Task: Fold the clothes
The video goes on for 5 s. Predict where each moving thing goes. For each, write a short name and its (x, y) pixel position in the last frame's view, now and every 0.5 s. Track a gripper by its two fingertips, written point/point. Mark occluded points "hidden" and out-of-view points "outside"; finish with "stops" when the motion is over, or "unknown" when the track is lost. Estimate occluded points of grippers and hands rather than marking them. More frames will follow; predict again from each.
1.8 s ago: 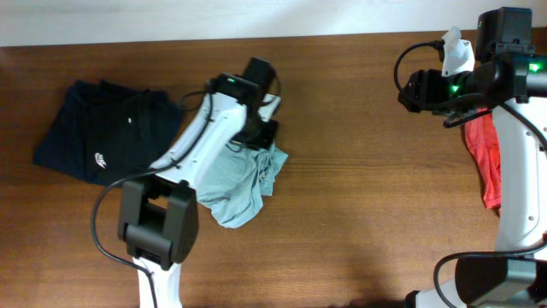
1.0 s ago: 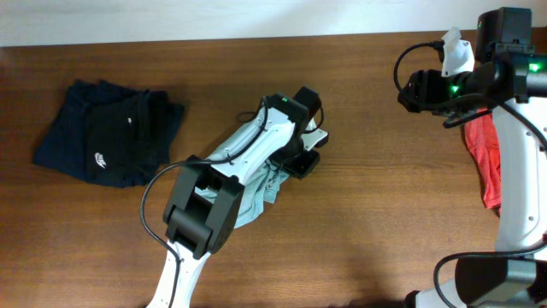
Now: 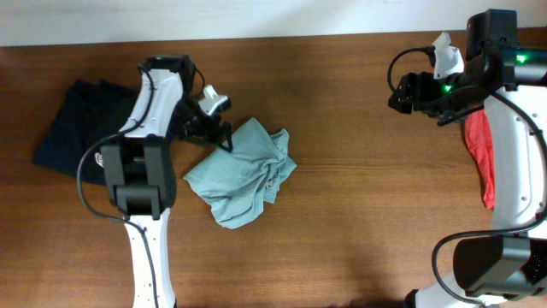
light blue-grey garment: (243, 173) (259, 183) (247, 166) (208, 140) (157, 118) (144, 126) (132, 133) stops
robot's left gripper: (209, 146)/(233, 150) (244, 160)/(253, 164) (250, 154)/(251, 154) (204, 117)/(205, 117) (111, 109)/(113, 108) (56, 130)/(85, 116) (32, 125)/(69, 107) (22, 92)/(82, 88) outside/(76, 144) (24, 131)/(90, 126) (28, 127)/(92, 121)
robot's right gripper: (389, 103)/(421, 109) (389, 104)/(420, 110) (389, 104)/(420, 110) (389, 104)/(420, 110) (389, 104)/(420, 111) (389, 106)/(419, 113) (387, 107)/(421, 114) (397, 98)/(437, 102) (434, 120)/(495, 114) (426, 117)/(483, 114) (416, 106)/(468, 106)

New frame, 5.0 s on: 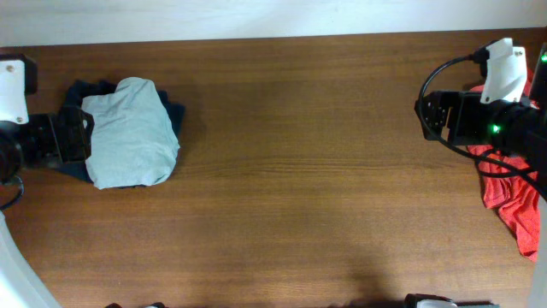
robot's left gripper: (28, 127)/(92, 121) (28, 127)/(92, 121) (29, 127)/(92, 121) (28, 127)/(92, 121) (28, 127)/(92, 121) (28, 127)/(92, 121) (69, 103)/(136, 116) (144, 171)/(194, 190) (158, 186)/(203, 204) (162, 188)/(207, 205) (162, 188)/(207, 205)
robot's right gripper: (416, 106)/(468, 106) (422, 132)/(480, 125) (361, 202)/(403, 187) (356, 204)/(396, 189) stops

